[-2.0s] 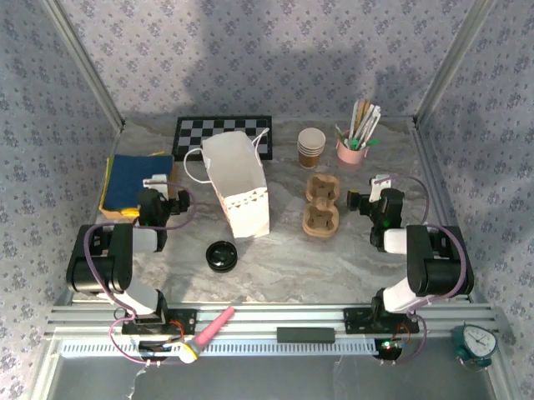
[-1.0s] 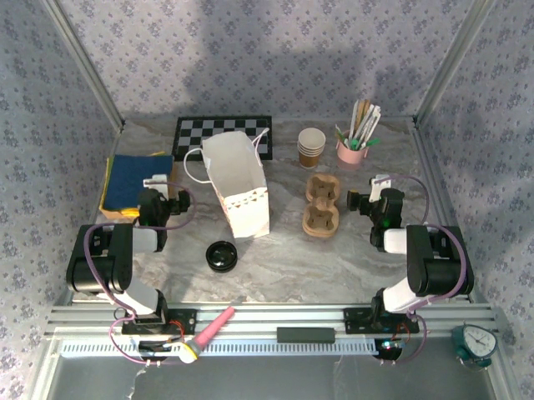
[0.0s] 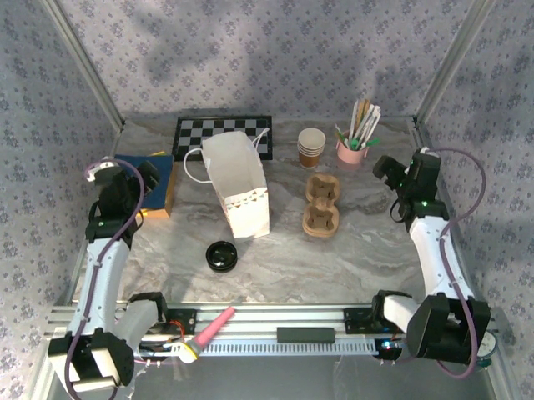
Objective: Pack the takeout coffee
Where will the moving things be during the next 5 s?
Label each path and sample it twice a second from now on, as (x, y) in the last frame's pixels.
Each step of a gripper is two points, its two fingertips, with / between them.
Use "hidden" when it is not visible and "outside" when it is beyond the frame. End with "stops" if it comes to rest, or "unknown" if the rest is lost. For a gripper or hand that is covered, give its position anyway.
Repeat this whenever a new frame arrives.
stack of brown paper cups: (311, 148) (311, 148) (311, 148) (311, 148) (314, 148) (311, 149) (306, 148) (300, 167) (299, 183) (310, 191) (321, 199)
brown pulp cup carrier: (321, 206) (321, 206) (321, 206) (321, 206) (321, 206) (321, 206) (321, 206) (321, 206) (324, 207) (336, 210) (349, 213)
robot's left gripper: (121, 189)/(145, 169) (151, 180)/(178, 164) (158, 184)/(188, 170) (155, 184)/(183, 169) (156, 184)/(184, 170) (156, 184)/(184, 170) (156, 184)/(184, 170) (168, 171)/(195, 161) (226, 167)/(252, 167) (284, 176)/(305, 177) (302, 201)/(322, 199)
robot's right gripper: (384, 163)/(410, 180) (329, 125)/(352, 130) (316, 140)/(325, 142) (323, 139)/(330, 140) (328, 142)/(330, 143) (326, 142)/(326, 142) (321, 137)/(321, 137) (314, 159)/(314, 159) (317, 180)/(317, 180) (346, 193)/(346, 193) (347, 200)/(349, 201)

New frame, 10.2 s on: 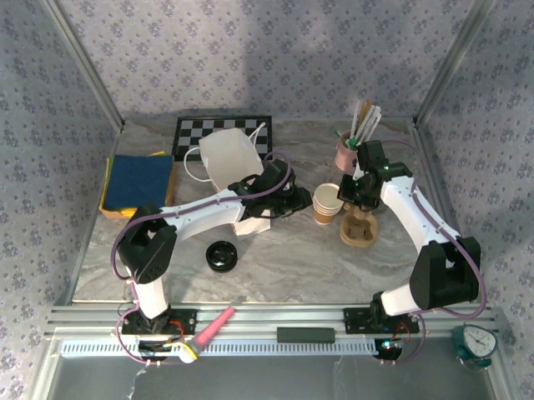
robot's left gripper: (303, 206)/(310, 203) (306, 201)/(313, 197) (306, 198)/(310, 195) (306, 202)/(312, 197) (307, 204)/(314, 198) (309, 202)/(315, 197) (310, 199)/(315, 195) (313, 200)/(318, 196) (314, 202)/(320, 197) (313, 204)/(323, 196) (313, 204)/(327, 194)

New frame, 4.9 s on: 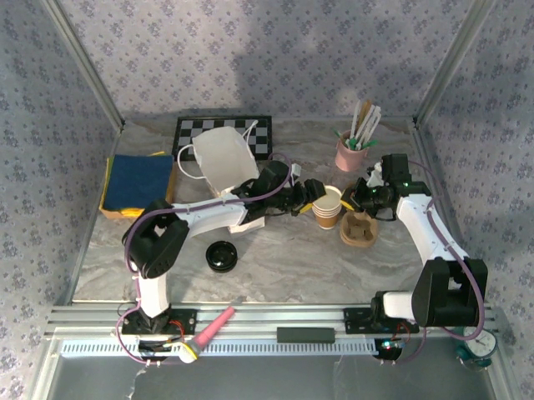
robot's left gripper: (313, 204)/(326, 194) (308, 203)/(319, 195) (304, 200)/(305, 198) (307, 204)/(308, 203) (311, 199)/(312, 198) (313, 200)/(314, 199) (315, 198)/(316, 197) (315, 199)/(317, 198) (316, 199)/(317, 198) (311, 199)/(314, 197) (311, 197)/(312, 197)

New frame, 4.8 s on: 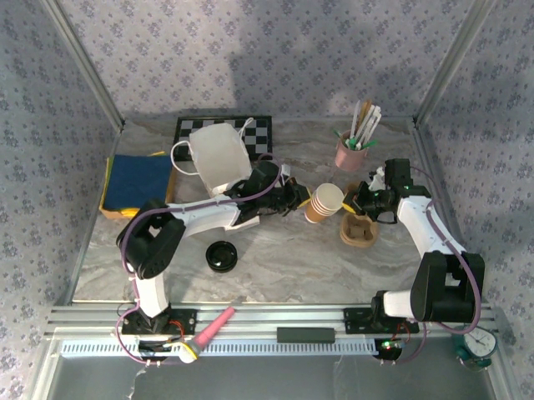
robot's left gripper: (311, 197)/(311, 197) (313, 197)/(314, 197) (316, 197)/(316, 197) (316, 197)/(318, 195) (318, 197)/(319, 195) (317, 200)/(320, 196) (309, 200)/(316, 194) (300, 193)/(309, 187) (304, 201)/(314, 200) (308, 201)/(314, 201) (311, 198)/(316, 198)

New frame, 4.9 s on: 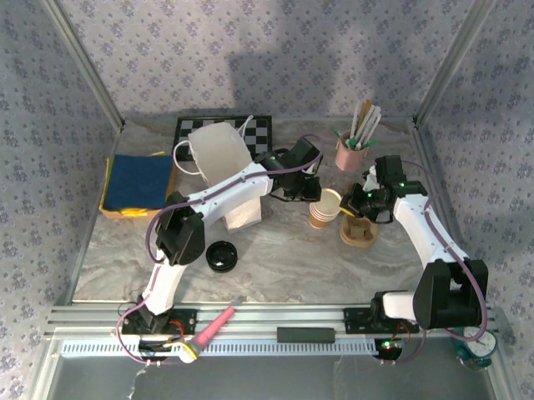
robot's left gripper: (312, 198)/(316, 198) (312, 199)/(317, 199) (309, 199)/(316, 199) (309, 201)/(314, 201) (312, 201)/(313, 201) (306, 201)/(306, 201) (306, 201)/(306, 201) stops
robot's right gripper: (341, 207)/(341, 207) (341, 207)/(341, 207) (341, 207)/(341, 207) (341, 207)/(341, 207) (340, 207)/(341, 207) (346, 199)/(352, 205) (337, 203)/(343, 210) (334, 204)/(340, 211) (333, 204)/(338, 211) (332, 202)/(336, 211) (328, 201)/(333, 210)

